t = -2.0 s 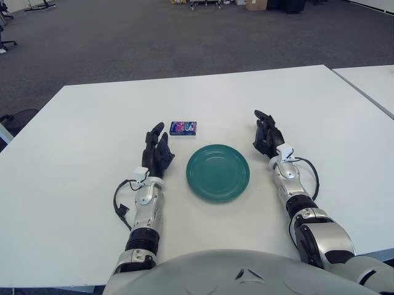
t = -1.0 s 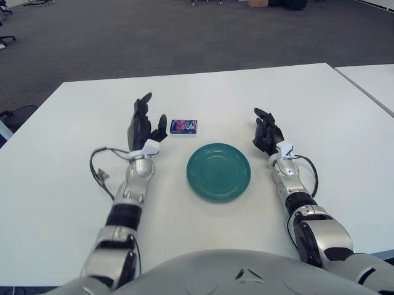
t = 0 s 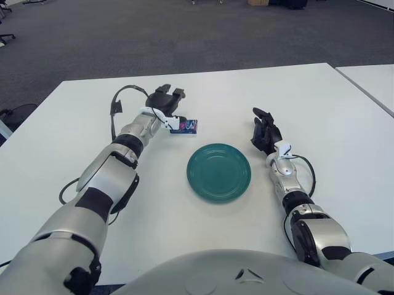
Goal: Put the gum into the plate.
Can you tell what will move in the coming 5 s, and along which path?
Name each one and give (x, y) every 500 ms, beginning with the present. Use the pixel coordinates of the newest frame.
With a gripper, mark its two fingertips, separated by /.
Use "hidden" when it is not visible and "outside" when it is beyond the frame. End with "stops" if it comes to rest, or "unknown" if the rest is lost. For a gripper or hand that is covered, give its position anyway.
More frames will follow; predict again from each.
blue and pink gum pack: (183, 128) (183, 128) (184, 128) (184, 128) (185, 129) (184, 131) (183, 131) (180, 123) (181, 92) (191, 81) (206, 97)
left gripper: (185, 119)/(184, 95) (182, 126)/(185, 105) (193, 135)/(191, 115) (192, 138)/(190, 118) (191, 141)/(189, 121) (185, 140)/(187, 124) (183, 140)/(186, 125) (180, 131)/(186, 117) (179, 102)/(186, 84) (187, 93)/(198, 73) (199, 107)/(214, 90)

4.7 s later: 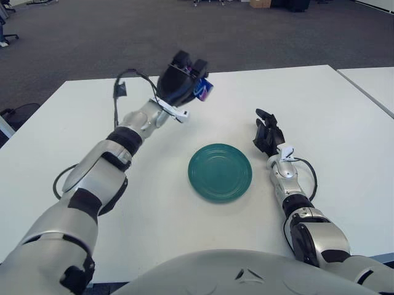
blue and pink gum pack: (198, 84) (211, 106) (219, 125) (214, 141) (215, 149) (217, 156) (220, 163) (223, 169) stops
left gripper: (192, 95)/(205, 75) (204, 115)/(221, 100) (210, 131)/(231, 121) (205, 145)/(228, 138) (205, 153)/(227, 144) (206, 160)/(229, 148) (207, 167)/(231, 152) (208, 169)/(235, 147) (210, 153)/(231, 124) (197, 130)/(200, 101) (177, 122)/(174, 104)

